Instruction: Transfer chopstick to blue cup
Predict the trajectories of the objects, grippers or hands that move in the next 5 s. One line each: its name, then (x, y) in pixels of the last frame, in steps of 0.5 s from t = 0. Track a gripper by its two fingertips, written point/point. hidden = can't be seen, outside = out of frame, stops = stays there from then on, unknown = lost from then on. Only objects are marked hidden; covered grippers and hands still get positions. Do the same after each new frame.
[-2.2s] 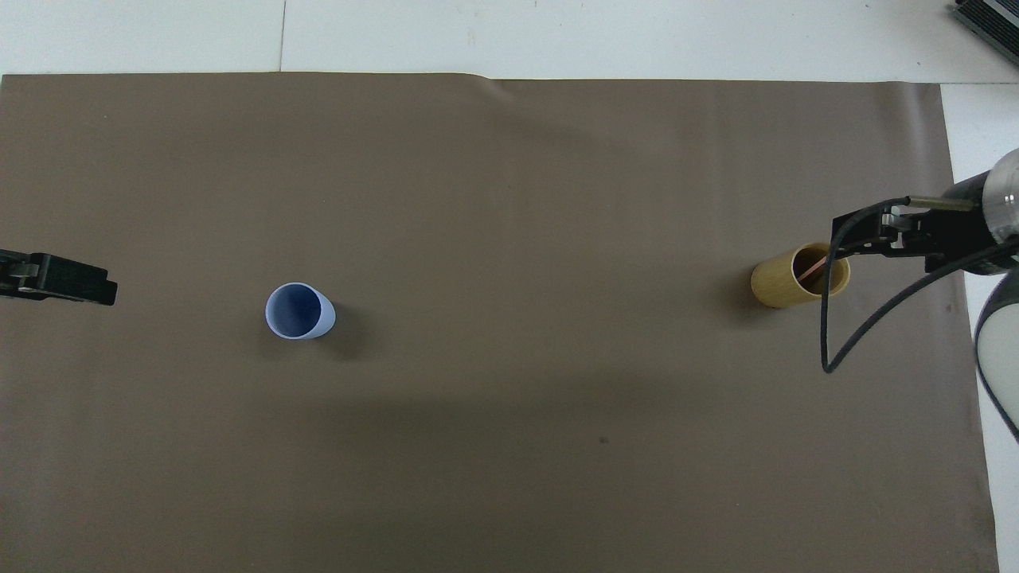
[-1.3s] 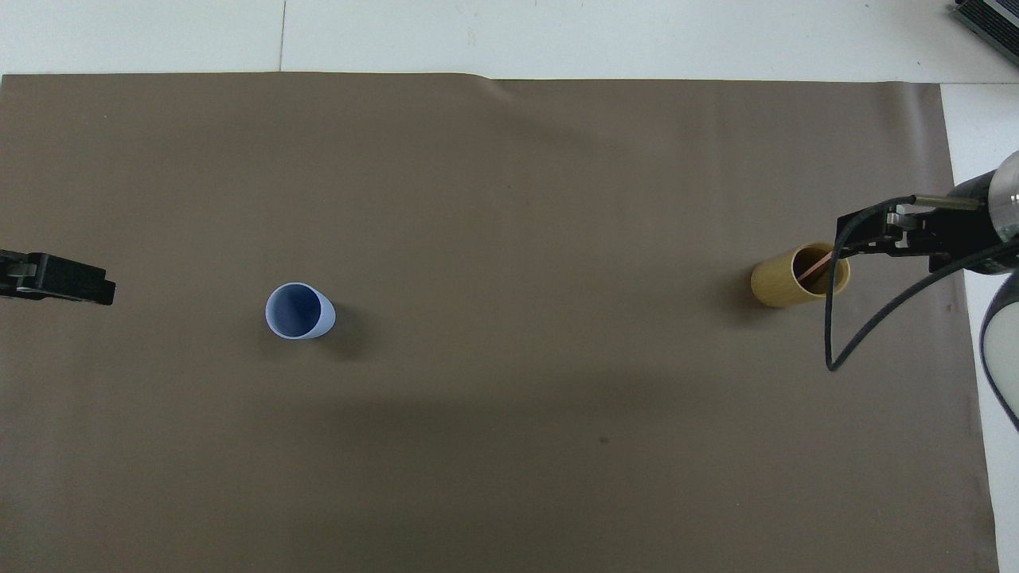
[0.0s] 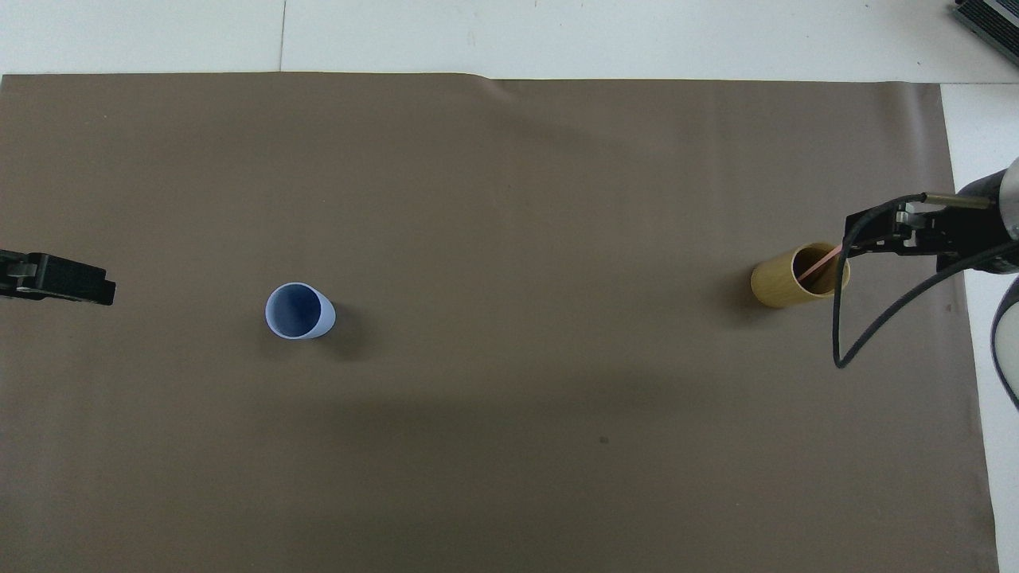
blue cup: (299, 312) (299, 312) (299, 312) (299, 312) (299, 312) (299, 312) (295, 287) (355, 277) (474, 308) (543, 332) (551, 336)
robot's left gripper: (97, 286)/(3, 280) (107, 288)/(14, 281) (210, 283)/(132, 284) (269, 308)/(203, 313) (294, 304)/(234, 312) (286, 308)/(258, 312) (271, 285)/(267, 285) (313, 264)/(309, 264) (474, 312)/(471, 313) (515, 322)/(511, 322) (523, 334)/(520, 334)
robot's right gripper: (939, 261)/(850, 247) (945, 262)/(855, 246) (947, 261)/(858, 245) (951, 262)/(862, 245) (951, 261)/(862, 246) (955, 261)/(866, 246) (957, 257)/(867, 242) (962, 255)/(874, 239) (963, 241)/(874, 230) (942, 218)/(857, 222) (934, 214)/(860, 216)

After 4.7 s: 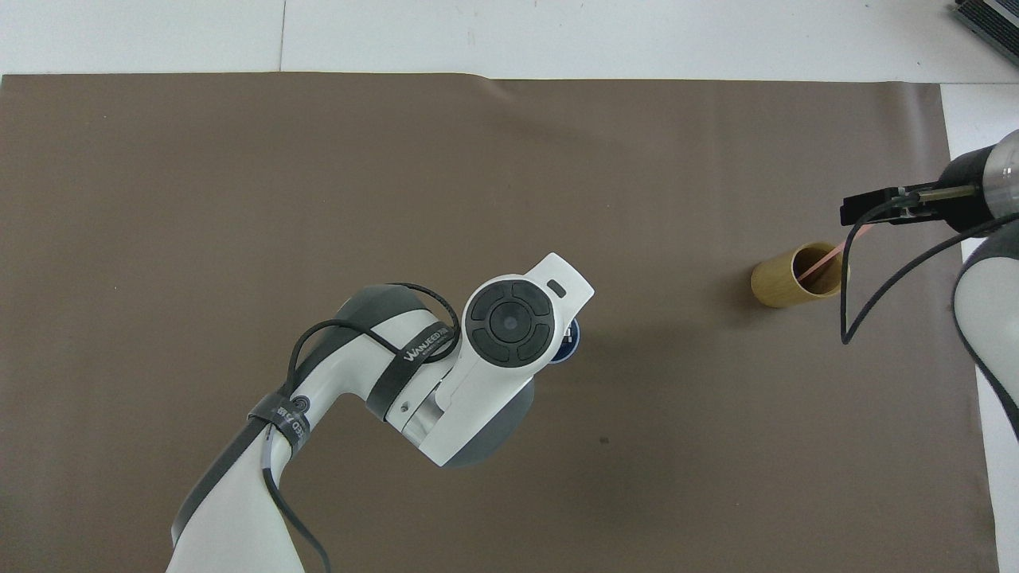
pink chopstick: (825, 259) (825, 259) (825, 259) (825, 259) (825, 259) (835, 257) (853, 254) (825, 259) (688, 284) (591, 312) (565, 336)
robot's left gripper: (520, 329)/(517, 329) (526, 334)/(520, 335) (535, 315)/(480, 321) (417, 267)/(349, 274) (266, 261)/(192, 262) (161, 276)/(80, 270) (81, 275)/outside (60, 275)/outside (64, 285)/outside stops
robot's right gripper: (929, 210)/(848, 215) (934, 215)/(865, 215) (904, 214)/(869, 213) (896, 215)/(872, 213) (896, 211)/(872, 207) (885, 209)/(879, 208) (921, 200)/(913, 200) (887, 212)/(879, 213) (693, 237)/(685, 240) (603, 262)/(596, 266) (572, 288)/(565, 291)

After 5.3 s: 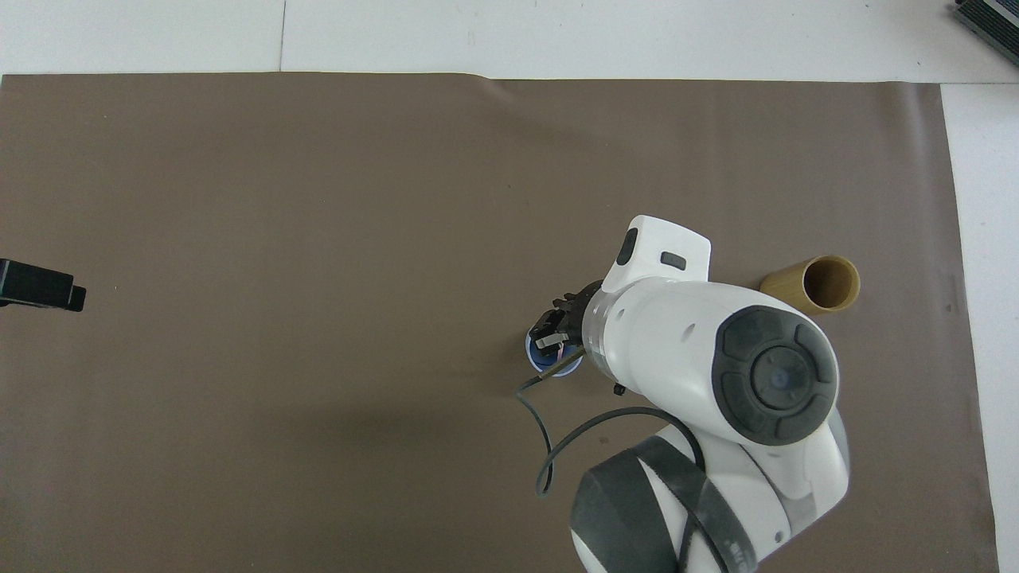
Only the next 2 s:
blue cup: (554, 347) (548, 327) (549, 336) stops
pink chopstick: (559, 349) (544, 308) stops
robot's right gripper: (568, 299)/(561, 303) (587, 286)/(540, 311) (656, 247)/(584, 276) (842, 233)/(757, 236) (925, 256)/(828, 243)

